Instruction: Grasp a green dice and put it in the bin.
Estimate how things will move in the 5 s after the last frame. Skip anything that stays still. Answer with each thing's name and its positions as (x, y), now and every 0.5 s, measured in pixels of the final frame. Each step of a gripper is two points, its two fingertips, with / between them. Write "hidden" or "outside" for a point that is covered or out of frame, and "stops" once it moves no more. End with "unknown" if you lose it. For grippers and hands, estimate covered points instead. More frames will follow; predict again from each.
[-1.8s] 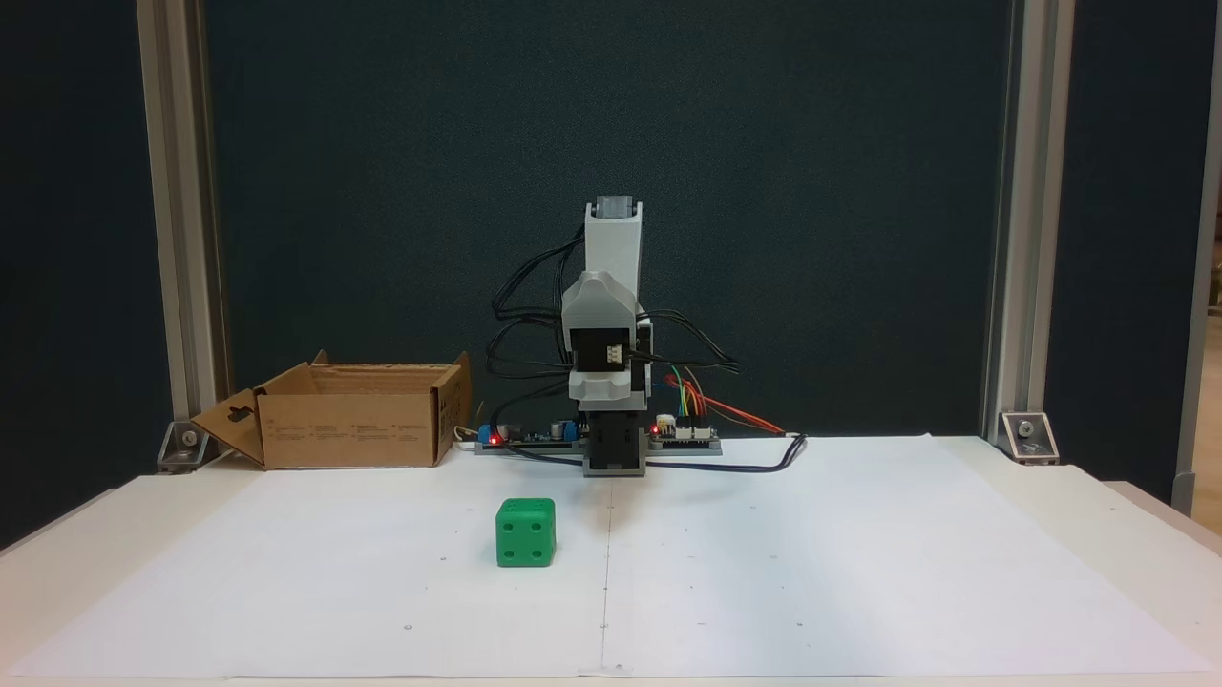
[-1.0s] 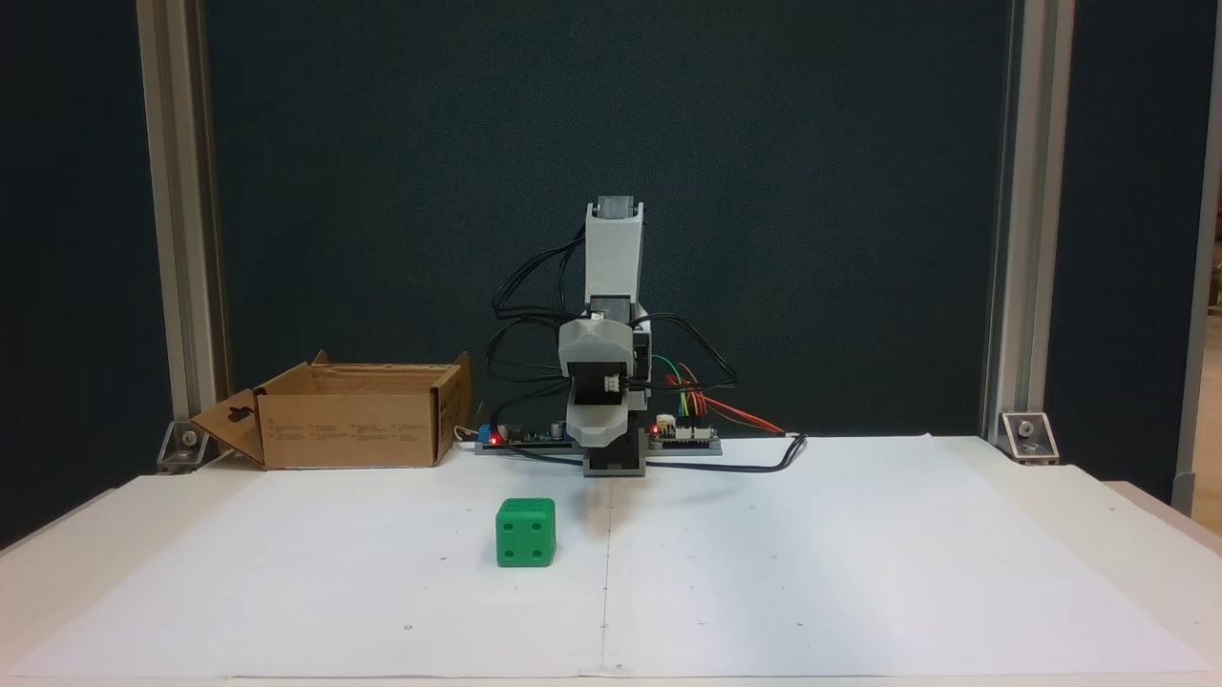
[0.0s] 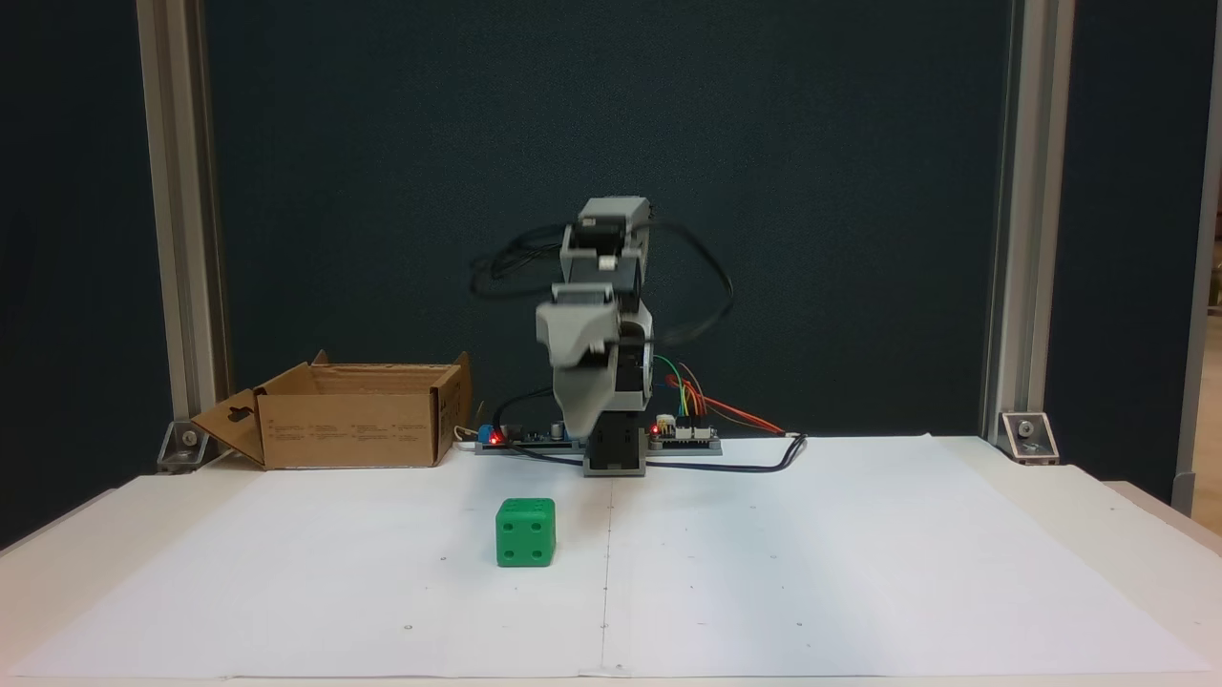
gripper: (561, 365)/(576, 418) (519, 378)/(548, 403) (518, 451)/(539, 450) (527, 480)/(537, 470) (517, 481)/(530, 470) (516, 483)/(531, 468) (508, 489)/(532, 474) (516, 525)/(538, 501) (515, 552)/(536, 523) (515, 568)/(534, 537) (518, 576)/(534, 542)

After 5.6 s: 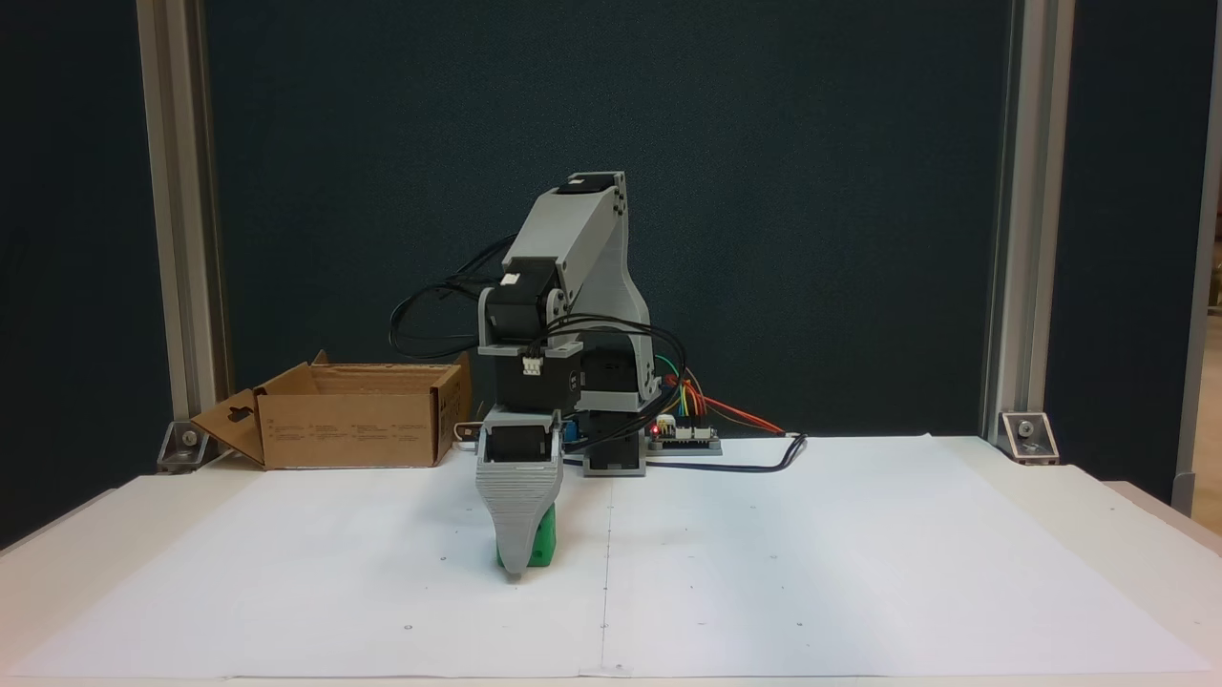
green dice: (525, 532) (525, 532) (525, 520) (525, 455) (478, 372) (403, 290) (364, 327) hidden hidden hidden hidden
gripper: (514, 585)/(531, 551) (503, 585)/(523, 551) (508, 581)/(521, 556) (516, 554)/(524, 537) (516, 411)/(526, 401) (329, 281)/(364, 292) (333, 319)/(364, 326) (307, 383)/(344, 389) (256, 249)/(318, 282) (372, 157)/(425, 224) (609, 357)/(611, 392)

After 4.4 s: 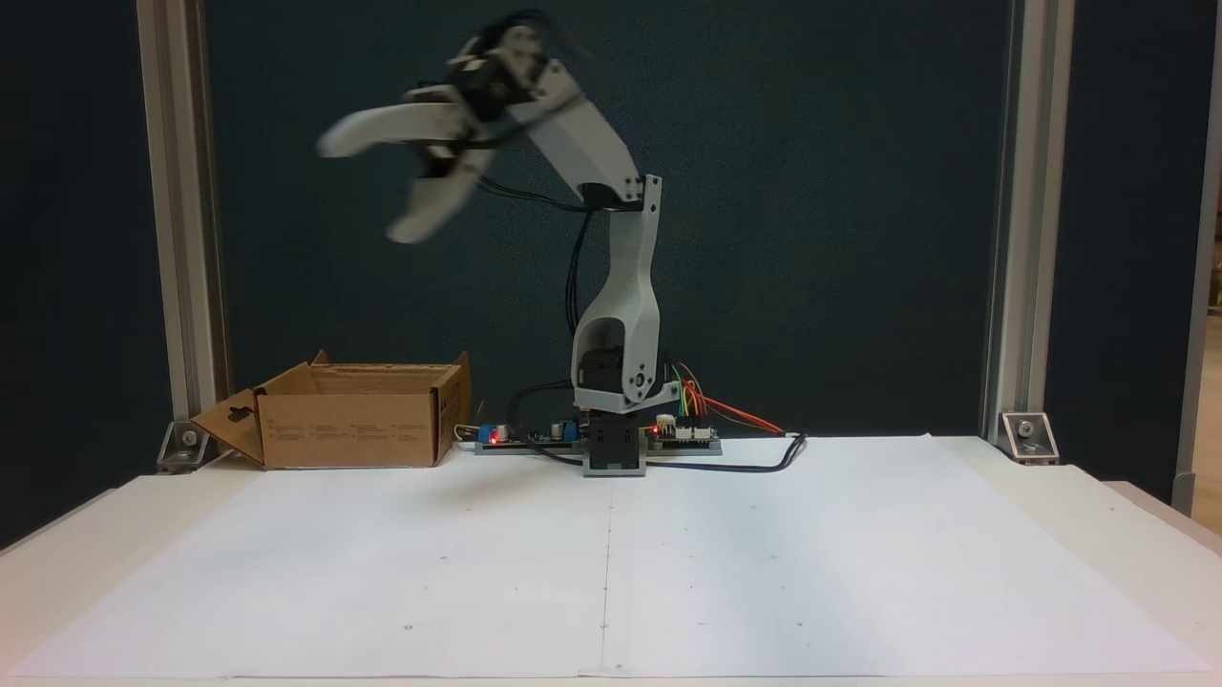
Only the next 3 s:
gripper: (305, 144)/(367, 211) (611, 310)/(612, 352) (593, 442)/(599, 477) (589, 385)/(593, 452) (606, 266)/(606, 350) (606, 281)/(606, 364) (606, 282)/(606, 365)

